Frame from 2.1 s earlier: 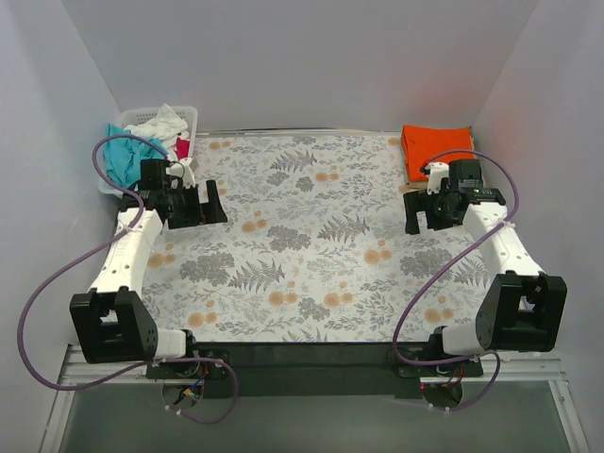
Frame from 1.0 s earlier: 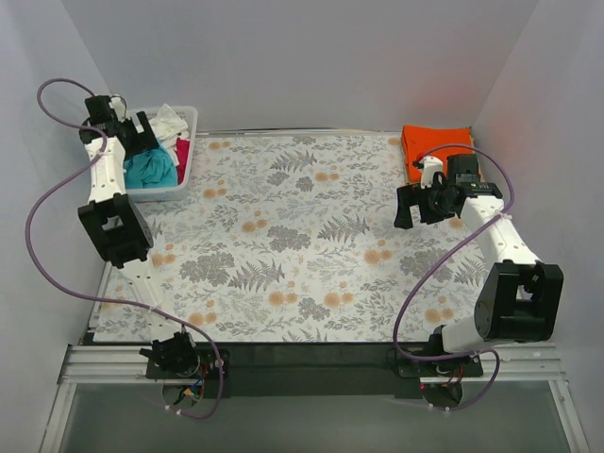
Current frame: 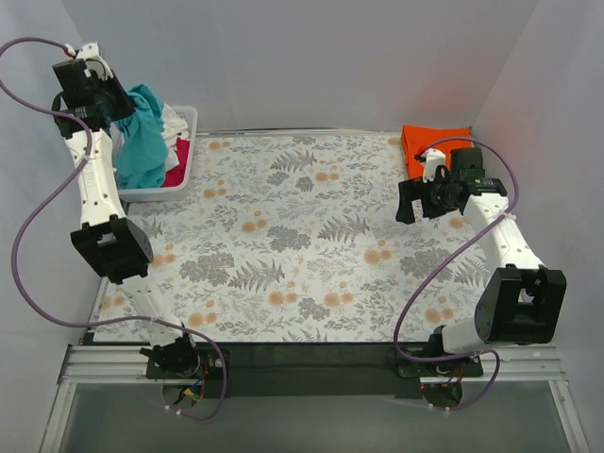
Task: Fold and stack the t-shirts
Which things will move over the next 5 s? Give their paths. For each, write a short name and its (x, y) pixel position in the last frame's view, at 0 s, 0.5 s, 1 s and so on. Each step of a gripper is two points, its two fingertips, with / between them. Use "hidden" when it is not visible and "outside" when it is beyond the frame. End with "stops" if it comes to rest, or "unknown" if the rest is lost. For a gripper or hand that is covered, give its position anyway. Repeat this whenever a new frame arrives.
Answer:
teal t-shirt: (141, 139) (273, 101) (303, 215) (310, 238) (310, 238) (310, 237) (310, 225) (309, 198) (302, 176) (296, 153) (304, 148)
robot's left gripper: (133, 104)/(136, 103) (233, 68)/(236, 68) (245, 231)/(263, 230) (239, 220)/(257, 225) (236, 216)/(256, 220) (245, 211)/(259, 214) (247, 194)/(249, 194) (230, 148)/(233, 148) (213, 161)/(215, 161) (188, 99)/(191, 99) (175, 75)/(178, 75)
robot's right gripper: (397, 217)/(426, 209) (398, 209)/(427, 200) (397, 216)/(424, 204) (389, 238)/(406, 231) (385, 227)/(401, 222) (383, 228)/(385, 228) (397, 207)/(399, 207) (418, 174)/(419, 173) (420, 191)/(421, 190) (446, 126)/(448, 125) (463, 102)/(465, 101)

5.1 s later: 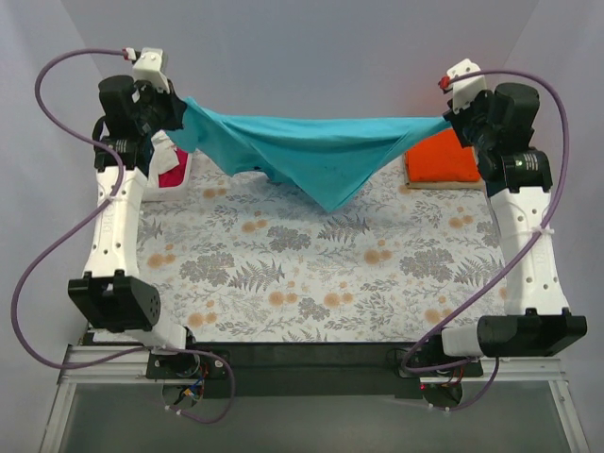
teal t-shirt: (308, 148) (307, 235) (308, 274) (308, 274) (308, 273) (305, 265) (297, 260) stops
robot's left gripper: (182, 102)/(185, 103) (202, 223)/(206, 227) (218, 231)/(234, 252) (298, 190)/(316, 204) (321, 195)/(333, 203) (308, 202)/(310, 203) (233, 192)/(236, 193) (237, 199)/(239, 200) (238, 202)/(240, 202) (237, 204)/(240, 205) (233, 206)/(236, 206)
robot's right gripper: (461, 115)/(463, 114) (453, 215)/(455, 214) (435, 272)/(436, 271) (437, 264)/(438, 262) (437, 253)/(438, 251) (434, 235)/(435, 233) (431, 220)/(436, 212) (402, 172)/(406, 169) (356, 208)/(362, 205) (359, 214)/(365, 211) (371, 210)/(372, 209)

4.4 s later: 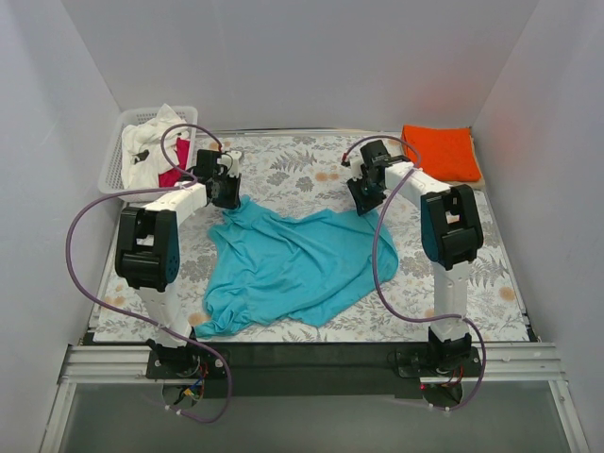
teal t-shirt: (293, 264) (294, 263) (295, 259) (299, 240) (303, 177) (302, 185) (305, 234) (308, 248) (304, 237) (302, 233) (301, 233)
robot's left gripper: (238, 204)/(240, 205) (234, 205)/(236, 206) (233, 203)/(235, 204) (225, 164)/(228, 165) (188, 103)/(192, 103) (111, 125)/(117, 126) (121, 125)/(126, 126) (204, 163)/(206, 163) (225, 149)/(237, 149) (219, 190)/(225, 190) (208, 220)/(213, 220)
robot's right gripper: (358, 214)/(364, 211) (368, 210)/(369, 210) (384, 194)/(385, 194) (419, 171)/(420, 170) (456, 132)/(458, 131) (516, 126)/(519, 125) (504, 116)/(507, 114) (416, 168)/(418, 167) (396, 155)/(420, 142) (402, 202)/(412, 194) (408, 255)/(412, 251)

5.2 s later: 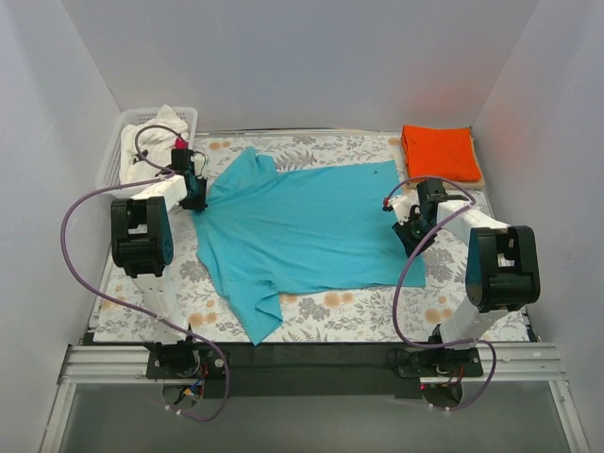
robot's left gripper: (196, 209)/(202, 210) (195, 196)/(207, 197) (198, 262)/(207, 263) (194, 257)/(202, 259) (199, 258)/(205, 259) (175, 264)/(181, 265) (197, 250)/(204, 251) (188, 257)/(194, 258) (188, 236)/(198, 238) (243, 265)/(254, 276) (242, 294)/(253, 306)
robot's right gripper: (408, 256)/(413, 252) (406, 240)/(412, 233) (409, 278)/(413, 273) (411, 280)/(414, 277) (412, 279)/(414, 277) (414, 279)/(415, 277) (413, 279)/(415, 277) (414, 279)/(415, 277) (408, 279)/(410, 277) stops

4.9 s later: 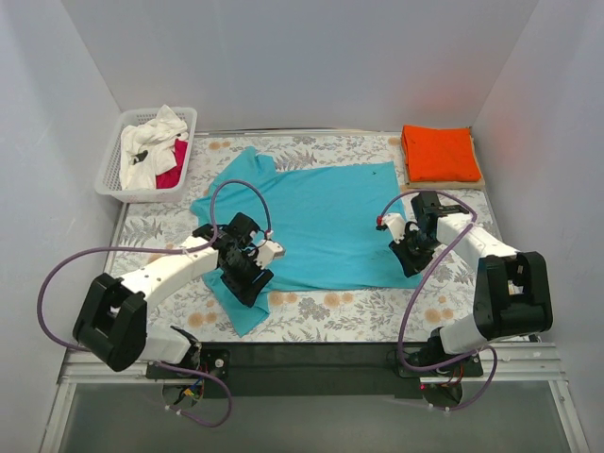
robot's left gripper: (242, 293)/(252, 305) (253, 299)/(255, 301) (279, 296)/(282, 301) (264, 296)/(267, 304) (245, 310)/(246, 317) (221, 319)/(220, 326) (227, 236)/(233, 241) (222, 239)/(229, 242) (223, 165)/(236, 167) (223, 173)/(238, 173) (221, 174)/(236, 173)
robot's right gripper: (406, 276)/(408, 273) (407, 276)/(409, 273) (407, 276)/(409, 274) (407, 275)/(409, 273) (406, 275)/(408, 273) (410, 276)/(412, 274) (400, 244)/(402, 241) (403, 273)/(405, 271) (388, 191)/(398, 181) (388, 172)/(397, 167) (387, 165)/(397, 161)

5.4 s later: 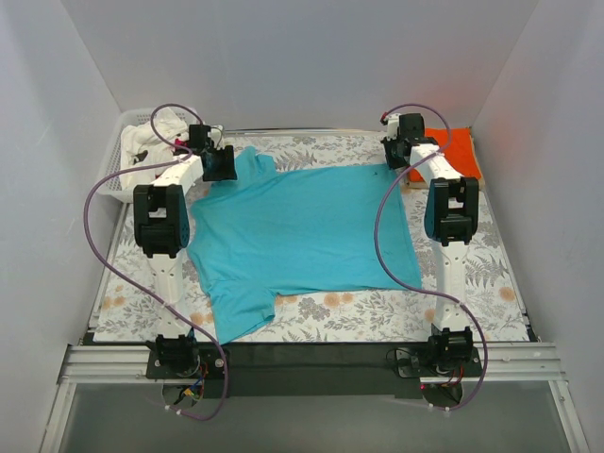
robot's left gripper: (221, 179)/(236, 178) (213, 171)/(228, 170) (215, 176)/(228, 175) (223, 170)/(225, 170) (212, 159)/(214, 159) (211, 159)/(213, 159) (206, 185)/(208, 185) (205, 196)/(208, 196) (203, 201)/(211, 204) (204, 167)/(218, 170) (220, 180)/(235, 182)
robot's right gripper: (390, 166)/(392, 165) (390, 166)/(391, 165) (390, 166)/(392, 165) (390, 165)/(392, 165) (397, 154)/(399, 154) (398, 153)/(399, 153) (398, 171)/(399, 171) (398, 189)/(399, 188) (396, 194)/(402, 189) (392, 186)/(401, 178) (391, 188)/(400, 181)

